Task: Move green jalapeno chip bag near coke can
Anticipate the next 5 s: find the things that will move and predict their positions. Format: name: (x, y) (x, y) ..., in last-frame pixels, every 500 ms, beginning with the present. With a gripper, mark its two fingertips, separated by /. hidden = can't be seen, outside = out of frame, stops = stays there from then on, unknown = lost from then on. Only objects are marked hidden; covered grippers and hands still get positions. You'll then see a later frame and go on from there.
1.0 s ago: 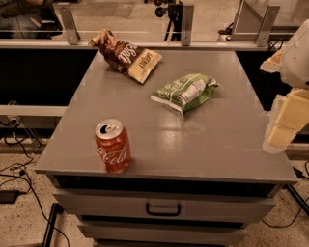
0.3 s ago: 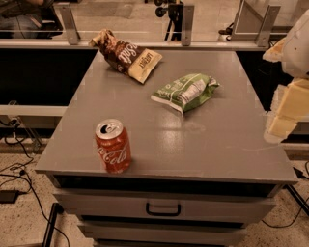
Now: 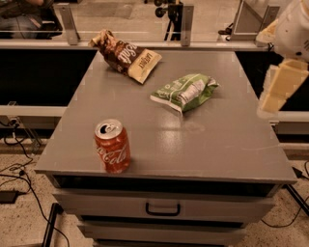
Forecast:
green jalapeno chip bag: (185, 93) (185, 93) (185, 93) (185, 93) (185, 92) (184, 92) (182, 91) (184, 86) (189, 72) (185, 71) (179, 86)
robot gripper with yellow fingers: (264, 114)/(258, 39) (246, 94)/(243, 28) (231, 87)/(230, 32) (218, 92)/(219, 43) (208, 94)/(210, 56) (200, 96)/(201, 69) (197, 92)/(197, 81) (201, 86)/(202, 76) (209, 70)/(210, 60) (206, 67)/(207, 56) (200, 79)/(201, 68)

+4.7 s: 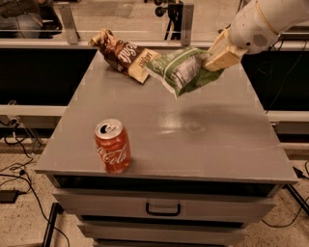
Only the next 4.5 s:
green jalapeno chip bag: (184, 71) (177, 93) (172, 105) (169, 112) (165, 118) (161, 122) (159, 123) (167, 131) (169, 133) (169, 133)
robot gripper with yellow fingers: (205, 66)/(207, 55) (198, 86)/(198, 74) (193, 97)/(193, 85) (190, 103)/(190, 90) (187, 107)/(187, 94) (183, 111)/(183, 97) (181, 112)/(181, 98) (182, 123)/(177, 95) (189, 134)/(179, 83) (196, 141)/(182, 71)

